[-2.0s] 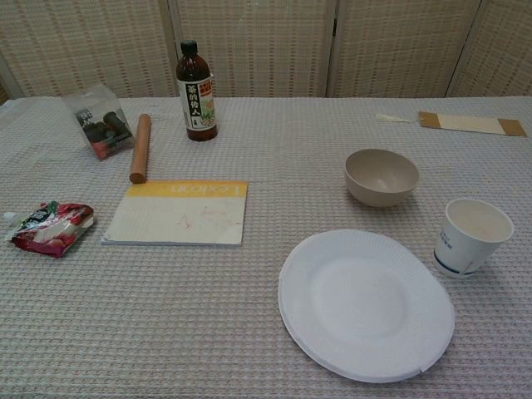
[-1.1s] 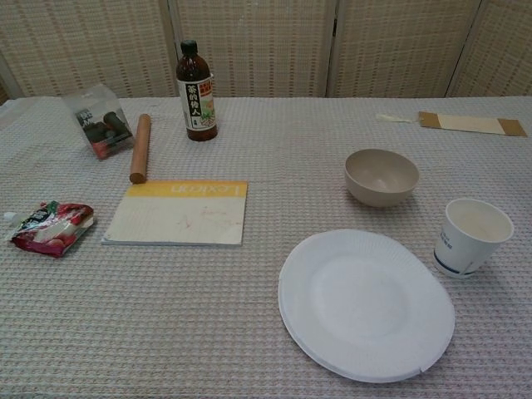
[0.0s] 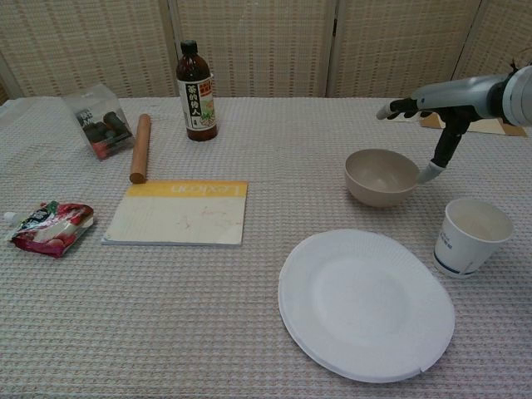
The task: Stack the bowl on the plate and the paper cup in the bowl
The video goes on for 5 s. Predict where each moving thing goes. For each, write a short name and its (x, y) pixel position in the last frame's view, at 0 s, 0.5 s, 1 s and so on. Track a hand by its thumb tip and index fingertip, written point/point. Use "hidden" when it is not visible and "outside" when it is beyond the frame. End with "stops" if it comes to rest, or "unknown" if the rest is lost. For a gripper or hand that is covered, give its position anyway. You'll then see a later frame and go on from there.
beige bowl: (382, 177) (382, 177) (382, 177) (381, 178) (370, 178) (347, 172) (353, 204) (370, 245) (377, 265) (376, 275) (378, 276)
five-fingered robot hand: (418, 180)/(377, 116) (398, 191)/(361, 128) (391, 198)/(354, 136) (383, 204)/(349, 143) (369, 204)/(333, 140) (351, 201)/(303, 129) (370, 244)/(298, 161) (396, 291)/(306, 203) (403, 312)/(311, 225) (403, 320)/(310, 234) (405, 321)/(311, 236)

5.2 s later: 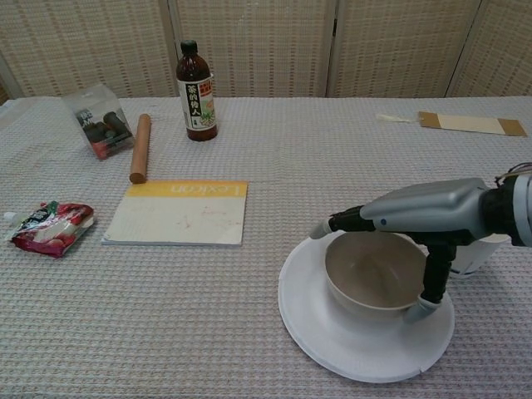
white paper cup: (471, 238) (471, 238) (471, 238) (471, 238) (471, 238) (472, 238) (466, 223) (439, 198) (395, 225) (385, 249) (382, 262)
five-fingered robot hand: (406, 321)/(312, 237) (415, 302)/(315, 215) (449, 242)/(350, 156) (510, 217)/(415, 139) (530, 244)/(442, 174) (522, 250)/(443, 198) (499, 233)/(442, 195) (473, 206)/(418, 168) (430, 232)/(373, 194) (416, 255)/(361, 220) (418, 270)/(348, 219)

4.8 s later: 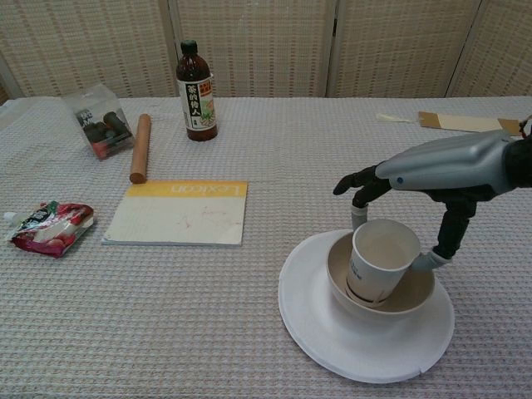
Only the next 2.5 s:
five-fingered robot hand: (411, 267)/(358, 234) (429, 276)/(332, 197) (475, 189)/(379, 89) outside outside outside

